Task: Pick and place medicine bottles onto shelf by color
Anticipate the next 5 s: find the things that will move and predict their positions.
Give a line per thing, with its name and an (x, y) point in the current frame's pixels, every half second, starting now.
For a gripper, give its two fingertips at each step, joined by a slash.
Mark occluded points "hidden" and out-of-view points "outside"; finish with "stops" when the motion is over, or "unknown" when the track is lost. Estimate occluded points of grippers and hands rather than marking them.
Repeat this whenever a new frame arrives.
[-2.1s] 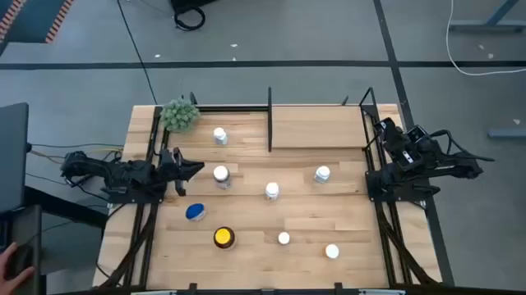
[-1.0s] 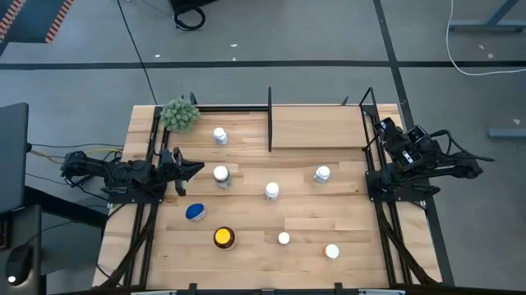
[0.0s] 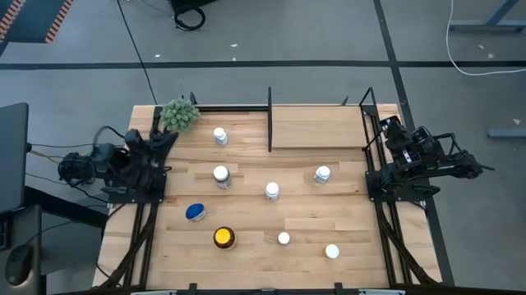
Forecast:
robot's left gripper: (177, 133)/(177, 135) (149, 111)/(149, 112) (199, 109)/(200, 111) (210, 106)/(211, 107) (210, 105)/(212, 110) (209, 111)/(215, 121) stops
robot's right gripper: (391, 121)/(391, 121) (355, 109)/(355, 109) (306, 111)/(306, 111) (289, 105)/(289, 105) (292, 121)/(293, 120) (316, 178)/(323, 167) (315, 173)/(323, 160) (319, 177)/(327, 165) (322, 180)/(327, 172) (317, 169)/(322, 162) (330, 125)/(338, 122)

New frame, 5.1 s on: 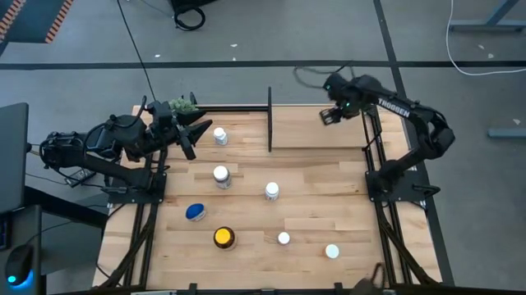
robot's right gripper: (336, 120)/(344, 118) (343, 110)/(352, 109) (343, 113)/(352, 112) (341, 113)/(352, 112) (343, 112)/(357, 110) (313, 136)/(325, 128) (272, 175)/(277, 163) (266, 194)/(268, 178) (270, 193)/(273, 179) stops

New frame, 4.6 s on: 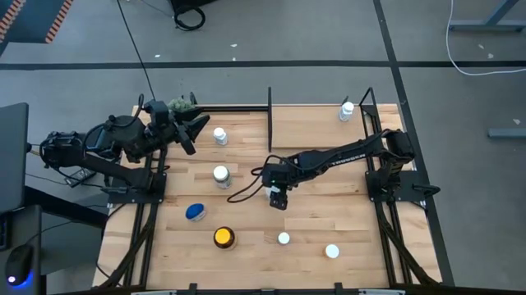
white medicine bottle: (272, 192) (272, 191) (271, 191) hidden hidden (353, 130) stops
robot's right gripper: (272, 196)/(276, 182) (270, 194)/(273, 183) (270, 195)/(273, 185) (283, 189)/(287, 179) (308, 154)/(318, 148) (341, 132)/(351, 130) (351, 122)/(362, 122) (349, 125)/(359, 126) (348, 127)/(363, 128) (340, 126)/(355, 126) (309, 169)/(317, 159)

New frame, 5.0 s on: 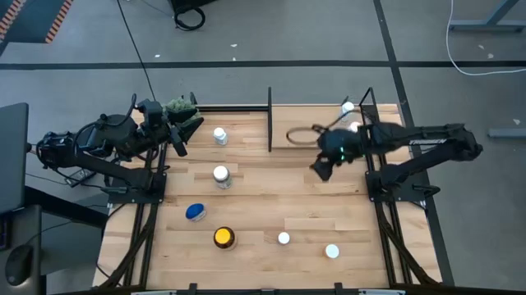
robot's left gripper: (198, 110)/(204, 118) (198, 110)/(204, 118) (199, 114)/(205, 122) (201, 118)/(206, 126) stops
robot's right gripper: (309, 169)/(317, 159) (327, 236)/(326, 219) (338, 260)/(337, 242) (332, 262)/(333, 243) (329, 259)/(331, 240) (329, 259)/(331, 241) (332, 257)/(333, 240) (331, 255)/(332, 244) (321, 230)/(325, 220) (312, 164)/(321, 159) (321, 119)/(330, 118)

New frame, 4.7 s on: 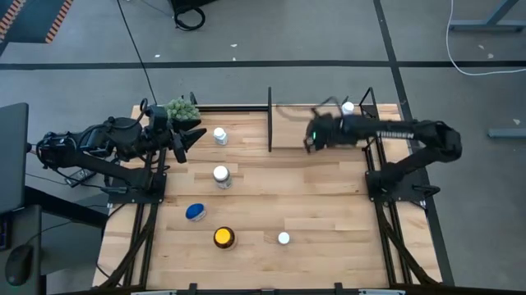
robot's left gripper: (202, 121)/(207, 129) (202, 121)/(207, 129) (202, 121)/(207, 129) (202, 121)/(207, 129) (202, 121)/(207, 129) (202, 121)/(207, 129) (202, 121)/(207, 129) (205, 121)/(211, 129) (214, 136)/(217, 146) (213, 147)/(216, 158) (213, 149)/(215, 161)
robot's right gripper: (318, 140)/(327, 137) (319, 113)/(328, 110) (322, 114)/(331, 112) (322, 114)/(331, 113) (321, 115)/(333, 114) (324, 124)/(337, 120) (294, 162)/(301, 152) (287, 211)/(288, 196) (282, 238)/(283, 222) (281, 247)/(283, 227) (282, 248)/(282, 227)

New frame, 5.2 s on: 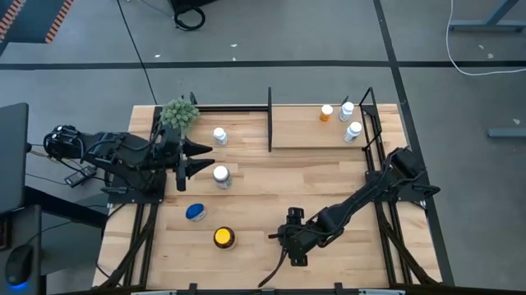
robot's left gripper: (213, 149)/(215, 161) (213, 150)/(215, 161) (213, 150)/(215, 161) (213, 152)/(215, 163) (213, 155)/(215, 166) (213, 143)/(217, 154) (213, 132)/(218, 141) (213, 130)/(218, 139) (213, 131)/(218, 141) (213, 131)/(218, 141) (214, 136)/(218, 147)
robot's right gripper: (284, 250)/(284, 230) (283, 247)/(283, 232) (281, 241)/(283, 230) (302, 198)/(310, 192) (314, 160)/(323, 157) (323, 141)/(333, 139) (327, 129)/(336, 128) (325, 134)/(334, 134) (326, 132)/(335, 131) (325, 130)/(337, 130) (319, 128)/(331, 127)

